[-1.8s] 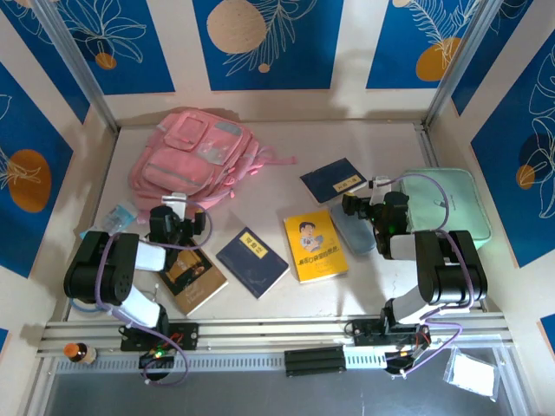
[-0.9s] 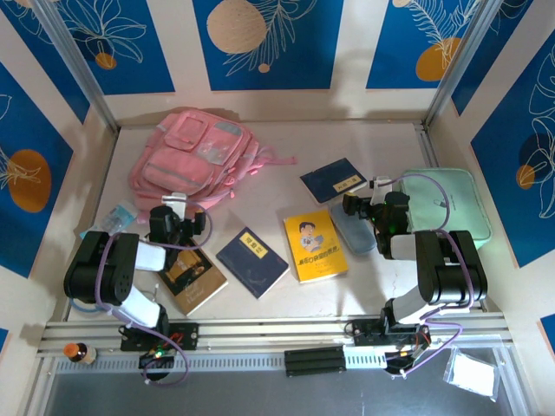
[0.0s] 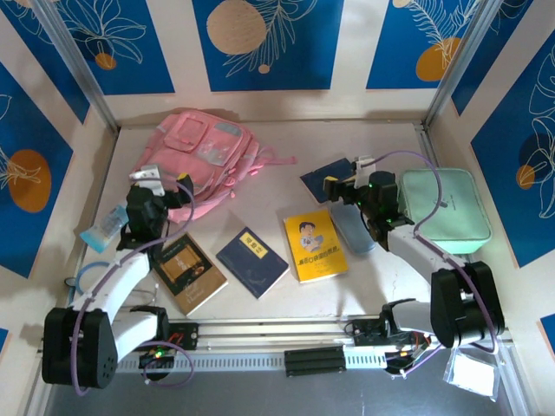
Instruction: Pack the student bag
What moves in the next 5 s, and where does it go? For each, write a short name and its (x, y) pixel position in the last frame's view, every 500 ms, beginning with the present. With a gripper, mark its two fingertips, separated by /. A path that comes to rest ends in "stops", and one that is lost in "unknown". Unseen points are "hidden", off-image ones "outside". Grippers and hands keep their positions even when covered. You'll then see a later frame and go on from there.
pink backpack: (195, 164) (196, 164) (198, 164) (215, 172) (230, 178) (230, 176) (236, 169) (244, 162) (244, 167) (243, 169) (242, 171)
robot's left gripper: (151, 180)/(182, 175) (180, 170)/(205, 161) (206, 160)/(226, 151) (230, 173)/(250, 170) (240, 174)/(261, 172) (217, 221)/(239, 214) (224, 225)/(243, 214) (223, 203)/(242, 193) (243, 211)/(264, 209) (262, 210)/(272, 210) (257, 208)/(266, 207)
robot's right gripper: (331, 179)/(360, 174) (314, 173)/(339, 179) (302, 179)/(325, 187) (299, 183)/(317, 192) (285, 175)/(299, 185) (276, 178)/(286, 185) (281, 183)/(281, 183) (287, 178)/(287, 178) (287, 181)/(287, 181) (284, 186)/(284, 186) (284, 186)/(284, 186)

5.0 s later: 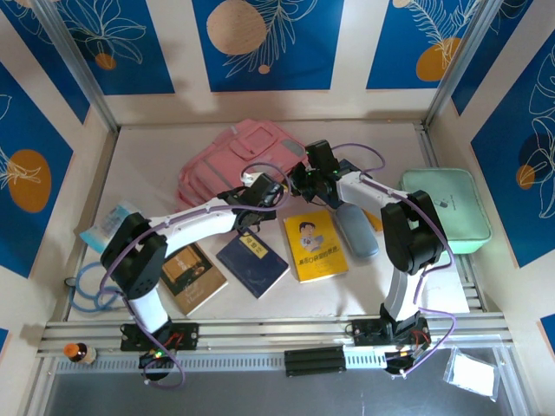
robot's left gripper: (257, 208)/(266, 207) (258, 206)/(268, 206) (260, 206)/(262, 205) (250, 213)/(250, 213) (228, 224)/(228, 224) (246, 218)/(246, 218) (265, 210)/(265, 210) (266, 213)/(266, 213) (247, 218)/(247, 218) (220, 220)/(220, 220) (238, 221)/(238, 221)
robot's right gripper: (284, 186)/(284, 186) (283, 184)/(284, 184) (283, 184)/(283, 184) (284, 184)/(284, 184) (282, 182)/(282, 182) (289, 168)/(298, 176) (281, 182)/(292, 195) (274, 192)/(284, 203) (282, 199)/(283, 200) (284, 193)/(285, 194) (290, 185)/(290, 186)

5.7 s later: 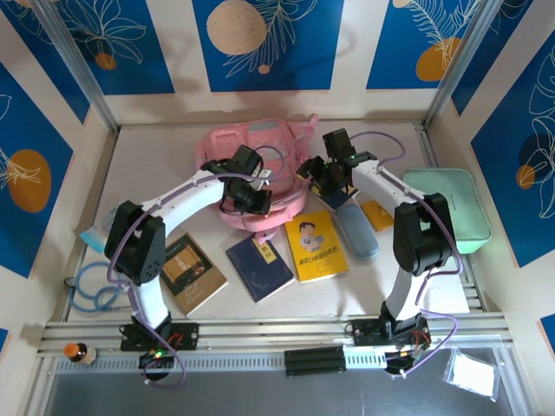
robot's left gripper: (267, 212)/(267, 212) (275, 215)/(275, 215) (271, 218)/(271, 218) (243, 222)/(243, 222) (220, 218)/(220, 218) (210, 209)/(210, 209) (200, 202)/(200, 202) (185, 190)/(193, 193) (182, 182)/(203, 179) (233, 195)/(253, 189) (278, 217)/(299, 215)
robot's right gripper: (301, 177)/(313, 188) (289, 195)/(301, 209) (297, 204)/(300, 207) (301, 203)/(303, 206) (301, 202)/(303, 204) (301, 200)/(302, 201) (300, 200)/(302, 201) (292, 198)/(294, 199) (268, 200)/(281, 207) (298, 218)/(317, 224) (310, 212)/(324, 220)

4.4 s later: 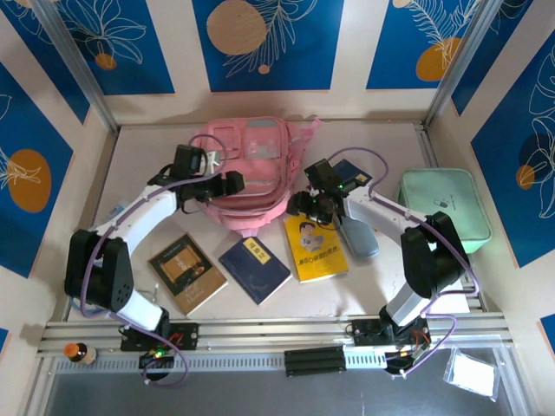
yellow book: (316, 245) (317, 241) (317, 239) (318, 239) (320, 239) (322, 238) (324, 236) (319, 227) (301, 196) (281, 156) (279, 152)
robot's left gripper: (222, 191)/(242, 185) (272, 214)/(295, 211) (285, 229)/(301, 226) (285, 232)/(300, 229) (289, 232)/(303, 228) (294, 231)/(306, 228) (304, 222)/(311, 219) (306, 218)/(307, 217) (281, 174)/(283, 173) (265, 143)/(266, 142) (261, 144)/(262, 143)
robot's right gripper: (293, 211)/(312, 216) (308, 213)/(323, 220) (319, 206)/(333, 214) (321, 214)/(334, 221) (321, 214)/(334, 221) (323, 213)/(335, 221) (326, 213)/(336, 220) (322, 209)/(333, 217) (317, 174)/(329, 186) (297, 164)/(306, 182) (294, 166)/(300, 186)

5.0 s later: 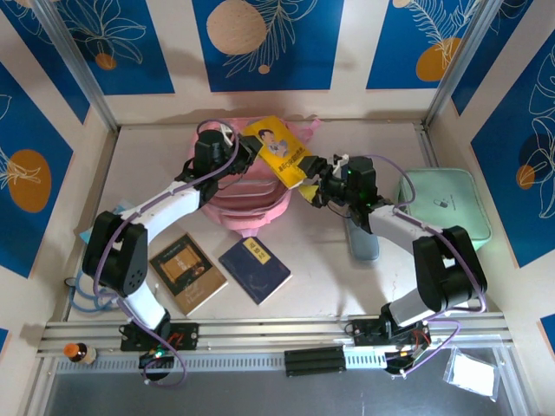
yellow book: (279, 152) (282, 150) (277, 153) (288, 160) (301, 165) (317, 164) (327, 167) (330, 169) (332, 170) (335, 176) (341, 177)
robot's left gripper: (261, 145)/(262, 143) (261, 143)/(262, 141) (256, 148)/(256, 146) (237, 180)/(248, 168) (235, 203)/(252, 197) (270, 203)/(285, 200) (259, 186)/(284, 193) (257, 184)/(272, 198) (258, 186)/(268, 195) (263, 188)/(263, 188) (260, 162)/(260, 162)
robot's right gripper: (295, 166)/(300, 186) (289, 167)/(293, 186) (289, 168)/(291, 176) (294, 179)/(295, 181) (311, 176)/(313, 178) (325, 176)/(326, 178) (336, 178)/(338, 180) (337, 181)/(339, 183) (340, 182)/(341, 184) (342, 187)/(343, 189) (351, 190)/(353, 192)

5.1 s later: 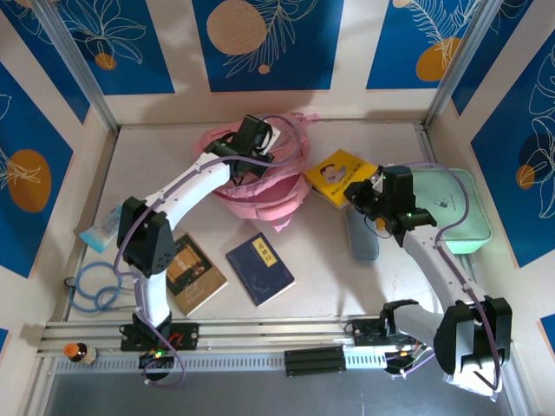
pink backpack: (256, 167) (258, 170) (260, 171) (260, 170) (259, 170) (258, 170) (252, 168) (246, 166) stops
yellow book: (342, 178) (317, 174) (281, 163) hidden hidden (255, 161) (253, 161) hidden hidden hidden hidden
large navy book with yellow label: (260, 269) (260, 269) (260, 269) (260, 269) (260, 269) (260, 269) (260, 269) (262, 268) (265, 266) (269, 263) (280, 256)
robot's left gripper: (259, 158)/(259, 158) (262, 152)/(262, 152) (266, 147)/(266, 147) (262, 143)/(262, 143) (261, 141)/(261, 141) (259, 141)/(259, 141) (246, 145)/(246, 145) (226, 168)/(250, 166) (197, 181)/(223, 172) (208, 187)/(231, 176) (236, 221)/(258, 216)
robot's right gripper: (347, 191)/(348, 192) (332, 192)/(333, 194) (294, 172)/(295, 174) (280, 168)/(281, 170) (270, 164)/(272, 166) (267, 164)/(274, 178) (285, 172)/(295, 184) (284, 207)/(303, 209) (260, 245)/(280, 237) (279, 245)/(297, 240) (296, 238)/(311, 239)

